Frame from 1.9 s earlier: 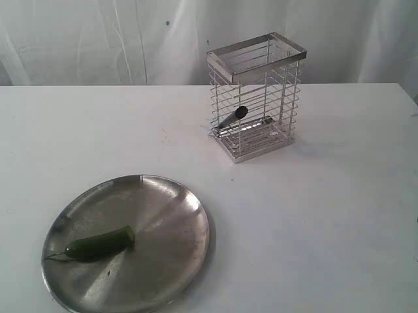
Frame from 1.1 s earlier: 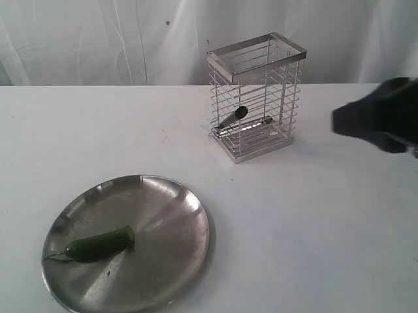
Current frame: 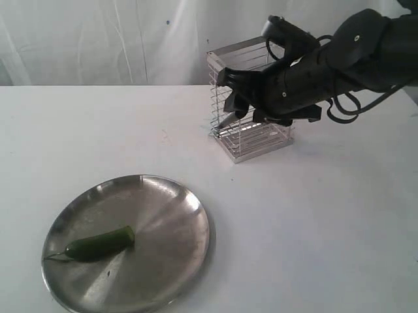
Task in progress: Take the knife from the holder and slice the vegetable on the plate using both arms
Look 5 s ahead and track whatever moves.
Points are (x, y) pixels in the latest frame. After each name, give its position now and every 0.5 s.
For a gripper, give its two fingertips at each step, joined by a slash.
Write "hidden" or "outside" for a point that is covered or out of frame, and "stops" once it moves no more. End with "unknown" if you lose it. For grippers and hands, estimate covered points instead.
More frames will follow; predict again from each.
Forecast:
black knife: (229, 121) (228, 121) (225, 120) (226, 102) (244, 85) (274, 78) (291, 83) (265, 80) (221, 43) (181, 65) (163, 115)
metal wire holder: (255, 98) (252, 97) (238, 95) stops
robot's left gripper: outside outside outside outside outside outside outside outside (32, 193)/(34, 193) (156, 147)/(158, 147) (155, 143)/(157, 143)
robot's right gripper: (224, 109)/(251, 120) (228, 115)/(246, 122) (232, 110)/(243, 112) (227, 69)/(238, 67) (232, 36)/(244, 33) (303, 49)/(318, 45) (368, 20)/(382, 20) (362, 3)/(373, 8) outside (199, 29)/(214, 28) (185, 107)/(198, 102)

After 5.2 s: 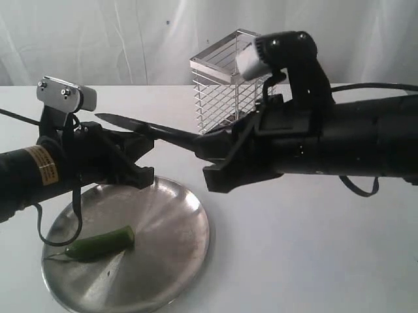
black knife: (160, 132) (155, 135) (159, 122) (156, 134) (169, 168) (178, 196) (175, 200) (172, 207) (172, 207) (173, 205) (176, 199)
green cucumber: (99, 245) (99, 245) (99, 245) (99, 245) (99, 245) (99, 245) (99, 245) (99, 245) (99, 242) (99, 236) (99, 234)
robot's left gripper: (155, 143)/(157, 143) (172, 154)/(174, 155) (202, 185)/(204, 186) (203, 203)/(205, 205) (132, 181)/(135, 182) (66, 196)/(89, 231) (76, 240)/(86, 282) (92, 237)/(102, 263) (95, 250)/(103, 280) (102, 257)/(106, 264) (105, 233)/(112, 239)
robot's right gripper: (193, 144)/(204, 138) (189, 186)/(200, 179) (187, 187)/(198, 180) (188, 185)/(199, 179) (218, 208)/(229, 203) (211, 260)/(223, 253) (208, 268)/(220, 261) stops

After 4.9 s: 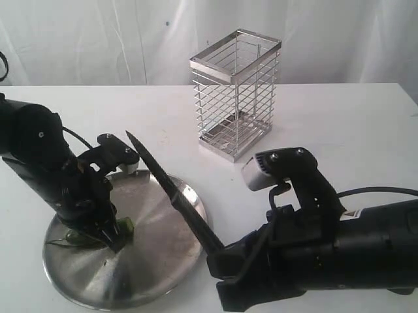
black knife: (176, 198) (172, 204) (172, 204) (174, 188) (182, 177) (191, 167) (203, 168) (206, 209) (172, 239) (161, 240) (160, 241)
green cucumber: (99, 234) (99, 235) (99, 235) (101, 243) (106, 246) (111, 249) (116, 252) stops
robot's left gripper: (109, 232)/(115, 237) (76, 225)/(98, 255) (85, 224)/(98, 258) (89, 233)/(102, 264) (85, 241)/(98, 258) (98, 241)/(116, 253) (104, 255)/(128, 265) (88, 211)/(125, 228) (76, 186)/(117, 201) (79, 182)/(119, 197) (81, 178)/(121, 192)
robot's right gripper: (208, 268)/(220, 261) (208, 268)/(220, 260) (208, 267)/(220, 259) (210, 254)/(222, 246) (211, 252)/(223, 244) (222, 225)/(235, 218) (236, 219)/(248, 212) (259, 276)/(270, 267) (211, 286)/(222, 275) (197, 288)/(209, 278) (196, 289)/(208, 279)

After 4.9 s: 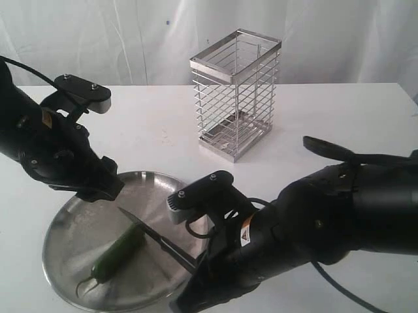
black knife: (161, 241) (156, 240) (152, 239) (153, 242) (153, 243) (153, 243) (153, 243) (155, 247) (158, 253) stops
green cucumber: (118, 253) (113, 250) (108, 246) (110, 250) (111, 250) (111, 250) (111, 250) (113, 250) stops
robot's left gripper: (81, 178)/(121, 193) (84, 178)/(119, 190) (83, 178)/(121, 190) (82, 180)/(120, 193) (88, 186)/(114, 195) (114, 187)/(117, 188) (120, 196)/(123, 197) (125, 215)/(127, 216) (125, 200)/(128, 200) (123, 204)/(126, 205) (125, 223)/(127, 223)
robot's right gripper: (196, 288)/(207, 278) (193, 283)/(205, 273) (186, 286)/(198, 276) (187, 290)/(199, 281) (186, 289)/(198, 280) (186, 290)/(198, 280) (186, 290)/(198, 280) (187, 291)/(199, 281) (192, 303)/(203, 294) stops

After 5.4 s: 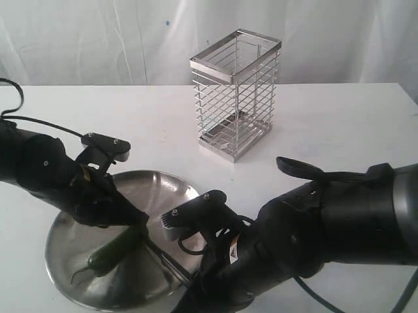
black knife: (159, 254) (159, 252) (152, 246) (145, 241) (145, 241) (145, 242) (145, 243) (145, 246) stops
green cucumber: (116, 248) (116, 247) (111, 245) (106, 243) stops
thin cucumber slice: (142, 229) (141, 227) (135, 223) (129, 220) (129, 220) (128, 218) (128, 219) (129, 221) stops
robot's left gripper: (124, 220)/(126, 220) (116, 209)/(119, 209) (131, 216)/(133, 216) (131, 216)/(133, 217) (132, 224)/(134, 224) (111, 212)/(113, 213) (111, 199)/(113, 199) (116, 213)/(118, 213) (126, 195)/(128, 195) (137, 224)/(139, 224) (130, 211)/(132, 212)
robot's right gripper: (193, 307)/(205, 297) (192, 305)/(204, 296) (177, 290)/(189, 281) (175, 292)/(187, 283) (175, 293)/(186, 284) (174, 293)/(186, 284) (175, 294)/(186, 284) (175, 294)/(186, 284) (177, 299)/(189, 290) stops

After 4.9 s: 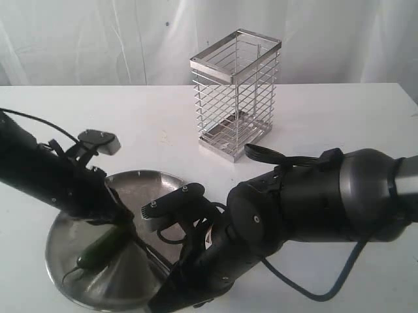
black knife: (146, 248) (146, 247) (152, 246) (159, 245) (158, 242) (156, 239) (151, 242) (147, 245) (149, 242) stops
thin cucumber slice: (131, 224) (130, 222) (135, 220) (140, 218) hidden hidden hidden (157, 202) stops
robot's left gripper: (132, 229)/(134, 229) (99, 248)/(110, 252) (91, 240)/(109, 246) (96, 235)/(115, 240) (98, 236)/(116, 240) (99, 234)/(117, 238) (98, 227)/(116, 231) (98, 223)/(116, 227) (100, 217)/(119, 220) (111, 207)/(113, 207) (122, 194)/(124, 194)
robot's right gripper: (176, 298)/(188, 288) (178, 296)/(189, 286) (185, 307)/(197, 297) (204, 287)/(215, 278) (198, 257)/(209, 249) (187, 292)/(200, 282) (178, 302)/(192, 291) (180, 295)/(193, 284) (182, 301)/(195, 290) stops

